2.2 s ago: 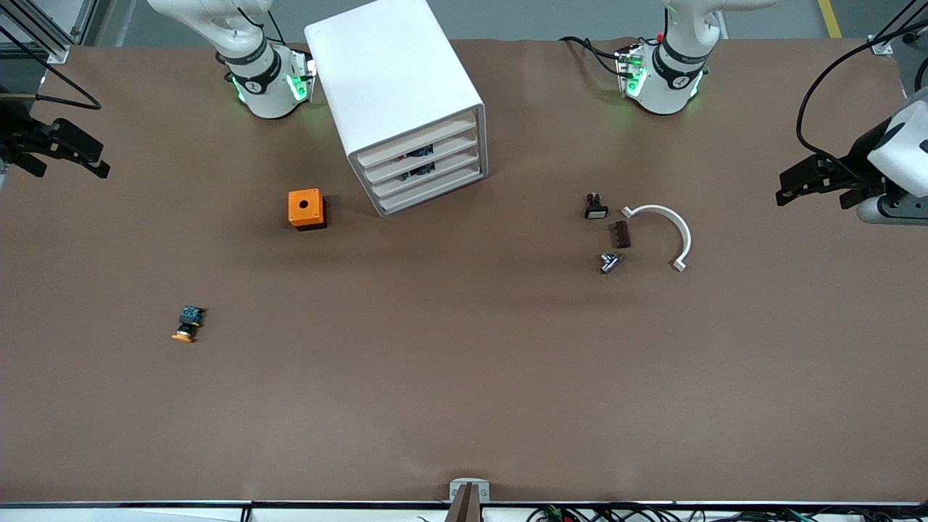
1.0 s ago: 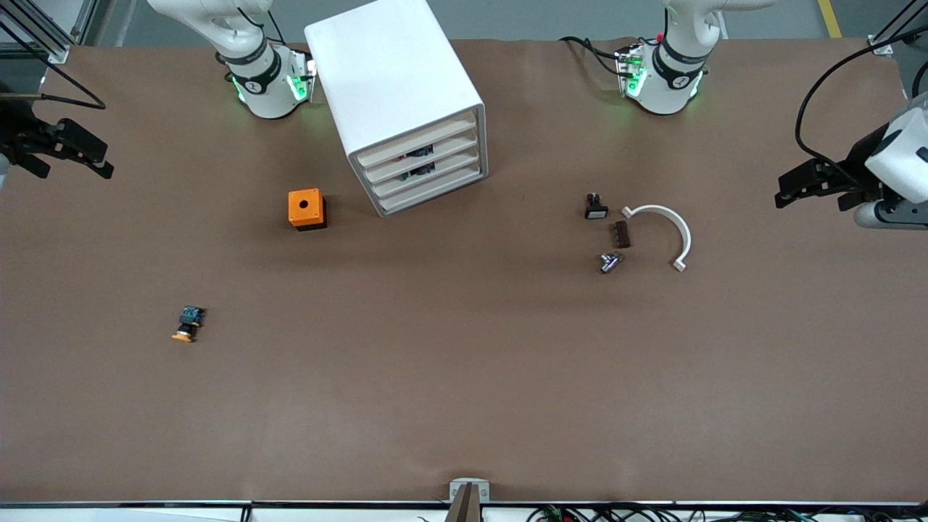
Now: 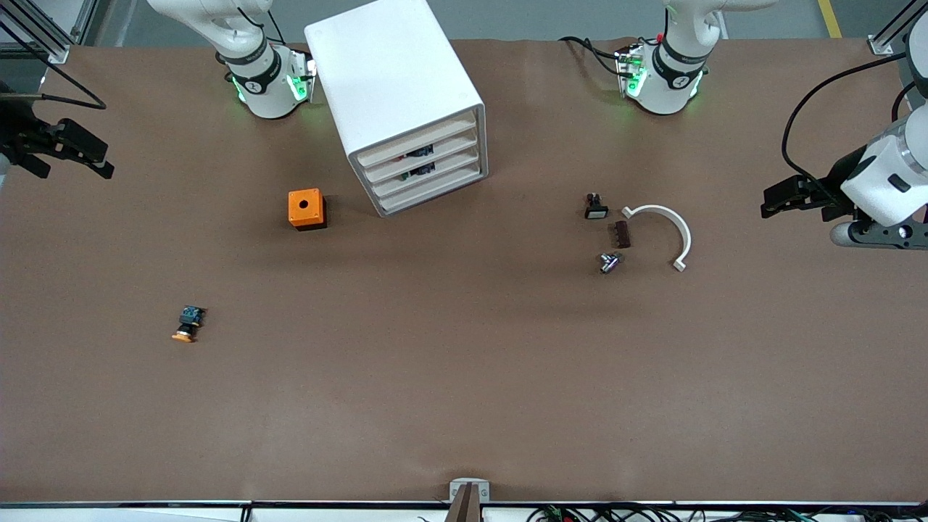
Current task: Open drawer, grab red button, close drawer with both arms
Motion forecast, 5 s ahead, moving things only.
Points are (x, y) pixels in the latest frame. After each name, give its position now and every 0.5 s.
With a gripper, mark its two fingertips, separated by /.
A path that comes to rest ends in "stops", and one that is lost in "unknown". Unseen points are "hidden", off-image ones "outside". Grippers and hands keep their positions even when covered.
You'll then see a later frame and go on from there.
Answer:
robot's left gripper: (764, 213)/(820, 216) (756, 217)/(810, 217) (691, 243)/(735, 227) (616, 254)/(646, 219) (560, 252)/(575, 211) (525, 238)/(531, 201) (498, 213)/(502, 181) (477, 191)/(478, 167) (464, 175)/(465, 157) (455, 159)/(455, 142) (452, 138)/(452, 129)
robot's right gripper: (50, 173)/(109, 174) (51, 173)/(110, 174) (53, 173)/(111, 174) (55, 174)/(113, 174) (65, 177)/(123, 176) (88, 180)/(144, 178) (96, 198)/(151, 197) (81, 205)/(139, 204) (105, 210)/(159, 213) (182, 192)/(223, 219) (221, 193)/(252, 228)

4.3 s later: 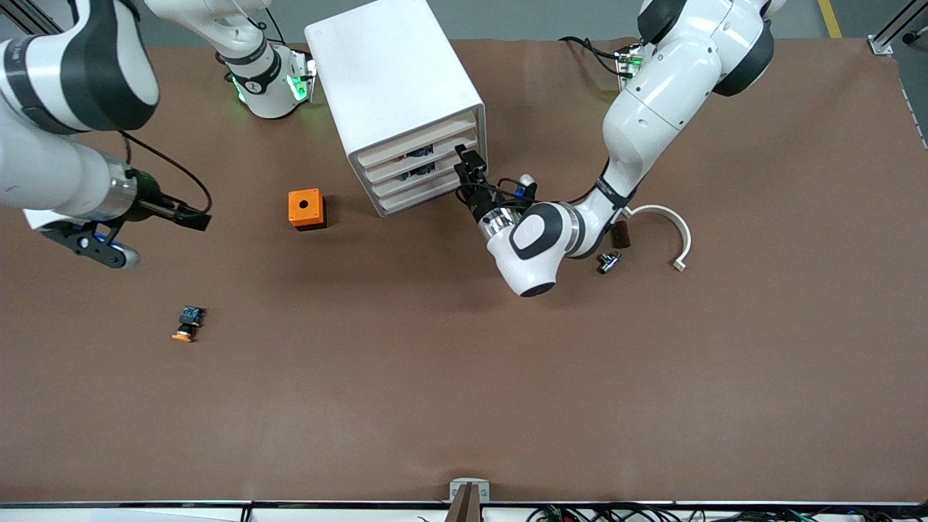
white drawer: (407, 116) (407, 116) (408, 116) (417, 141) (427, 166) (432, 181) stops
red push button: (418, 151) (418, 151) (418, 151) (427, 175) (437, 199) (442, 213) (443, 215) (443, 216) (444, 218) (427, 226) (392, 244)
robot's left gripper: (456, 163)/(457, 146) (453, 142)/(454, 130) (453, 137)/(453, 134) (457, 152)/(457, 149) (469, 188)/(469, 185) (480, 208)/(480, 204) (480, 225)/(483, 203) (472, 238)/(488, 203) (470, 243)/(492, 208) (479, 259)/(504, 225) (483, 270)/(511, 239)
robot's right gripper: (159, 197)/(205, 219) (207, 191)/(241, 225) (262, 187)/(292, 224) (311, 181)/(336, 220) (369, 173)/(392, 213) (415, 171)/(436, 208) (436, 175)/(456, 210) (444, 179)/(464, 212) (439, 189)/(459, 222) (443, 206)/(452, 220) (428, 218)/(437, 232)

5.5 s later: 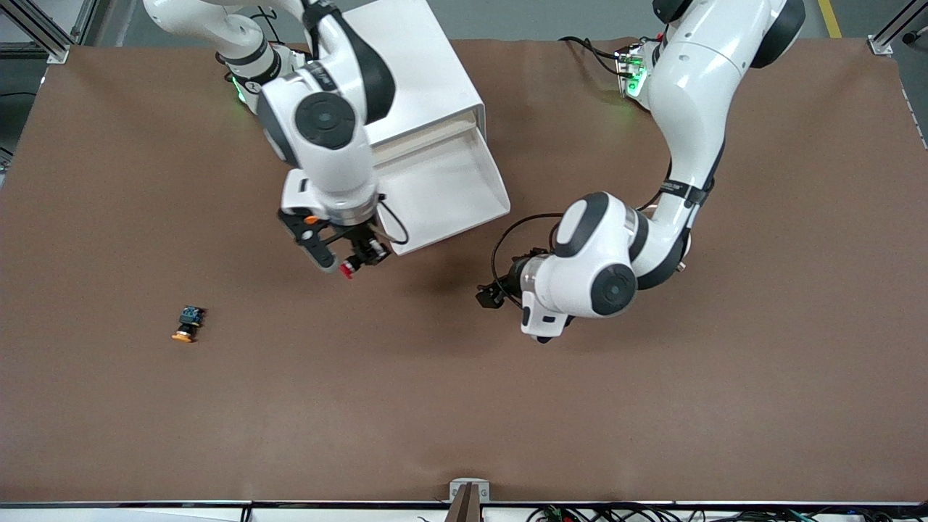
white drawer: (434, 186) (434, 186) (434, 186) (433, 185) (428, 168) (419, 147) (413, 130) (411, 123) (409, 119) stops
red push button: (358, 261) (318, 284) (279, 308) (239, 331) (217, 332) (220, 327) stops
robot's left gripper: (481, 289)/(512, 262) (469, 291)/(505, 271) (460, 285)/(497, 267) (441, 264)/(478, 246) (428, 235)/(465, 220) (417, 209)/(454, 195) (411, 194)/(447, 179) (407, 183)/(442, 167) (406, 179)/(440, 161) (409, 185)/(443, 167) (446, 200)/(487, 186)
robot's right gripper: (358, 246)/(371, 260) (263, 276)/(281, 286) (244, 289)/(263, 294) (231, 321)/(249, 323) (204, 323)/(221, 324) (211, 319)/(227, 319) (199, 320)/(235, 321) (165, 312)/(208, 312) (147, 277)/(191, 279) (129, 250)/(174, 251) (97, 229)/(146, 233)

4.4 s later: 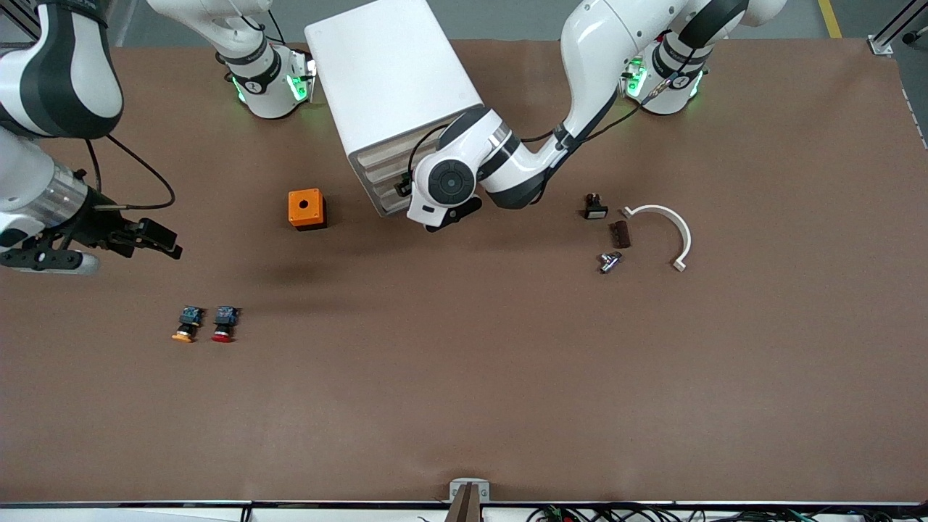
robot's left gripper: (407, 182)/(441, 164) (435, 204)/(474, 188) (536, 191)/(587, 185) (671, 188)/(727, 186) (747, 171)/(804, 173) (762, 168)/(817, 170) (774, 180)/(830, 181) (788, 188)/(848, 189) (801, 183)/(864, 184) (796, 176)/(857, 178) (793, 176)/(853, 177)
robot's right gripper: (133, 253)/(177, 254) (105, 231)/(152, 235) (71, 215)/(123, 220) (49, 199)/(106, 204) stops

